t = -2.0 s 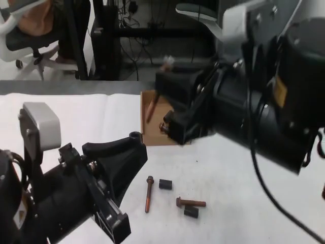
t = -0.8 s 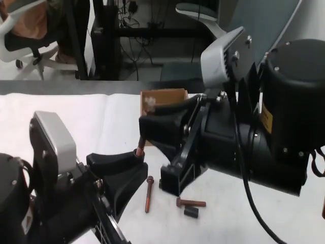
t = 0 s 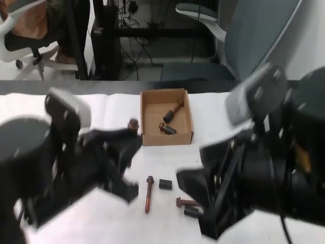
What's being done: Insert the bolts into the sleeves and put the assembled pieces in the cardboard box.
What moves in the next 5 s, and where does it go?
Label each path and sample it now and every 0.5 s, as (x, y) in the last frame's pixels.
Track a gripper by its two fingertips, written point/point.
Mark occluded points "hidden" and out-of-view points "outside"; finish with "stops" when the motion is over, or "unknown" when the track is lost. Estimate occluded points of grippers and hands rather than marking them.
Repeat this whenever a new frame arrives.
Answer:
long copper bolt: (132, 142) (162, 94) (159, 100) hidden hidden (176, 111) stops
black sleeve: (133, 135) (162, 87) (160, 88) (159, 108) hidden (159, 116) hidden hidden hidden (159, 116) hidden
long copper bolt: (149, 194) (149, 194) (149, 194) (149, 194) (149, 194) (149, 194) (149, 194) (149, 194) (156, 196) (158, 106) (159, 101)
black sleeve: (166, 185) (166, 185) (166, 185) (166, 185) (167, 183) hidden hidden (248, 26) (262, 15) hidden (186, 192)
left gripper: (131, 132)/(140, 140) (160, 83)/(168, 91) (157, 76)/(164, 85) (147, 53)/(156, 64) (147, 72)/(145, 84) (148, 111)/(143, 134) (145, 142)/(149, 164) (143, 171)/(156, 180) (152, 184)/(163, 187) (148, 83)/(158, 94) (143, 65)/(158, 79)
right gripper: (202, 152)/(179, 179) (184, 168)/(173, 192) (169, 178)/(165, 201) (166, 176)/(164, 193) (166, 176)/(165, 188) (178, 133)/(176, 144) (205, 79)/(201, 92) (238, 38)/(231, 51) (264, 10)/(257, 24) (301, 44)/(295, 63) (238, 141)/(234, 162)

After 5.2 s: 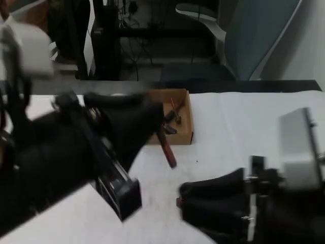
long copper bolt: (161, 139) (160, 147) (159, 155) (157, 156) (156, 150) (157, 145) (160, 143) (163, 142) (163, 142) (180, 172) (193, 109)
black sleeve: (186, 192) (181, 193) (176, 193) (171, 195) (171, 189) (171, 185) (172, 182) (173, 178) (172, 172) (174, 157) (189, 100)
left gripper: (144, 98)/(161, 110) (146, 108)/(161, 121) (148, 118)/(162, 133) (149, 119)/(161, 133) (148, 114)/(161, 127) (148, 109)/(162, 121) (151, 107)/(164, 119) (152, 105)/(165, 117) (152, 106)/(165, 118) (146, 138)/(175, 172) (147, 169)/(176, 197)
right gripper: (185, 188)/(182, 207) (181, 189)/(177, 208) (176, 189)/(172, 208) (172, 190)/(169, 209) (172, 185)/(168, 204) (172, 180)/(168, 199) (174, 177)/(169, 195) (176, 173)/(170, 191) (175, 166)/(169, 184) (176, 151)/(170, 168) (191, 94)/(186, 105)

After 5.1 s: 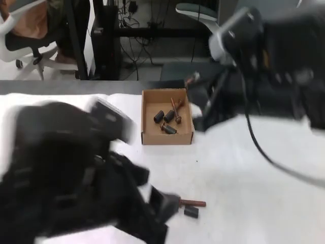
long copper bolt: (196, 97) hidden hidden hidden hidden (161, 178) hidden hidden hidden hidden (161, 178)
black sleeve: (192, 88) hidden hidden hidden hidden (168, 176) hidden hidden hidden hidden (168, 176)
black sleeve: (191, 212) hidden hidden hidden hidden (173, 240) (173, 240) (174, 240) (173, 238) hidden hidden
left gripper: (147, 175)/(177, 202) (159, 187)/(185, 210) (171, 198)/(193, 217) (183, 209)/(201, 224) (182, 211)/(193, 222) (139, 235)/(156, 240) (144, 242)/(162, 241) (159, 243)/(176, 239) (163, 243)/(177, 241) (168, 232)/(178, 234) (146, 171)/(155, 180)
right gripper: (194, 83)/(189, 93) (191, 68)/(190, 79) (187, 53)/(191, 66) (183, 38)/(192, 52) (192, 29)/(200, 39) (193, 48)/(205, 69) (201, 69)/(216, 91) (208, 85)/(226, 107) (209, 81)/(227, 103) (218, 68)/(237, 93) (221, 87)/(243, 107)

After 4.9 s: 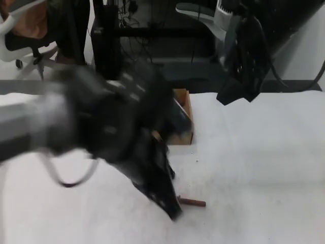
black sleeve: hidden (159, 116) (159, 116) (159, 116) (159, 116) hidden (159, 116) (154, 114) (148, 109) stops
long copper bolt: (161, 178) (161, 178) (161, 178) (161, 178) (155, 180) (150, 143) (162, 90) (161, 116) stops
black sleeve: (168, 176) (168, 176) (167, 176) (166, 175) (158, 180) (154, 143) (164, 91) (162, 119) stops
thick copper bolt: (191, 202) (191, 202) (191, 202) (191, 202) (191, 202) (191, 202) (191, 202) (191, 202) (191, 202) (191, 202) (183, 178)
black sleeve: hidden (93, 134) (62, 164) (64, 166) (66, 167) (68, 170) (69, 171) (69, 171) (69, 171) (75, 192) (84, 189)
left gripper: (161, 186)/(171, 193) (91, 136)/(102, 145) (60, 166)/(76, 175) (63, 168)/(79, 177) (64, 169)/(80, 178) (66, 171)/(82, 181) (68, 173)/(83, 182) (68, 173)/(83, 182) (68, 173)/(83, 182) (73, 193)/(88, 204) (82, 190)/(96, 201)
right gripper: (229, 76)/(251, 97) (194, 129)/(210, 147) (171, 162)/(178, 187) (168, 167)/(173, 184) (157, 174)/(157, 187) (151, 137)/(148, 149) (164, 85)/(160, 98) (170, 118)/(175, 135) (183, 167)/(186, 186) (181, 191)/(182, 207) (176, 169)/(174, 182)

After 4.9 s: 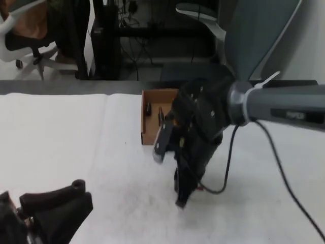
thick copper bolt: (189, 186) (158, 147) (139, 129) (145, 139) (144, 130) (147, 135) (156, 141) (165, 116) (171, 103) (175, 119) (176, 128)
black sleeve: (79, 187) (105, 196) (135, 206) (151, 169) (148, 160) hidden (159, 134) (164, 109) (171, 97) (176, 117) (178, 127)
left gripper: (77, 188)/(91, 200) (104, 197)/(116, 208) (133, 205)/(143, 217) (149, 169)/(160, 179) (146, 160)/(158, 170) (144, 142)/(157, 154) (152, 135)/(165, 144) (161, 108)/(171, 117) (167, 95)/(176, 102) (168, 80)/(182, 90) outside
right gripper: (181, 179)/(181, 191) (155, 131)/(147, 144) (139, 106)/(126, 121) (146, 115)/(132, 130) (146, 107)/(131, 121) (149, 113)/(135, 127) (172, 71)/(147, 94) (230, 67)/(196, 87) (247, 96)/(227, 114) (236, 122)/(230, 141) outside

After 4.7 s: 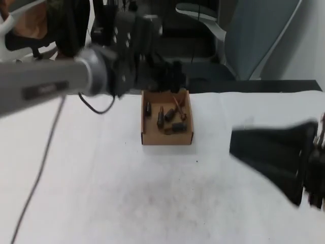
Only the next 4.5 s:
left gripper: (167, 69)/(184, 81) outside outside outside (8, 128)/(17, 178) (25, 164)/(33, 204) (33, 188)/(46, 225) (42, 205)/(53, 237) (38, 205)/(45, 223) (36, 205)/(40, 211)
right gripper: (236, 131)/(231, 148) outside outside outside outside outside (323, 186)/(320, 195) (322, 192)/(318, 201) (321, 196)/(317, 205) (320, 199)/(315, 207)

